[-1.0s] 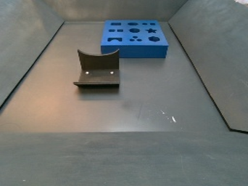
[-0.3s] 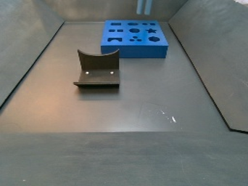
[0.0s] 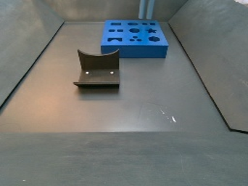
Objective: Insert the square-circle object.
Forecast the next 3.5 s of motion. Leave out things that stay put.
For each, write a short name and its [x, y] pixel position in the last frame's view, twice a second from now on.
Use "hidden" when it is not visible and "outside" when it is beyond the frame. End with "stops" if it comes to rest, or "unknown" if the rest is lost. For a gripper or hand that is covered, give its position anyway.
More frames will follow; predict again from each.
light blue square-circle peg: [147, 3] [150, 7] [155, 7] [156, 8] stops
blue shape board: [134, 38] [134, 38] [136, 38] [139, 37] [141, 36] stops

